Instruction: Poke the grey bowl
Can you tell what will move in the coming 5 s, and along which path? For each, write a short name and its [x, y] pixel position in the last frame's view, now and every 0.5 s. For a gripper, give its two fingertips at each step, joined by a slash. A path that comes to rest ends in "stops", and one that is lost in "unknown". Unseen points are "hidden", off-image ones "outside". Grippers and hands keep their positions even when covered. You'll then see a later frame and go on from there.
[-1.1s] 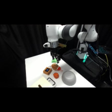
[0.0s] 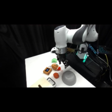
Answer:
black two-finger robot gripper: [60, 64]/[65, 68] [65, 68]/[67, 70] [68, 70]/[69, 71] [69, 72]/[70, 72] [69, 74]/[70, 74] [69, 75]/[70, 75] [69, 73]/[70, 74] [68, 71]/[69, 72] [67, 67]/[67, 68] [64, 65]/[66, 66] [60, 61]/[68, 66]

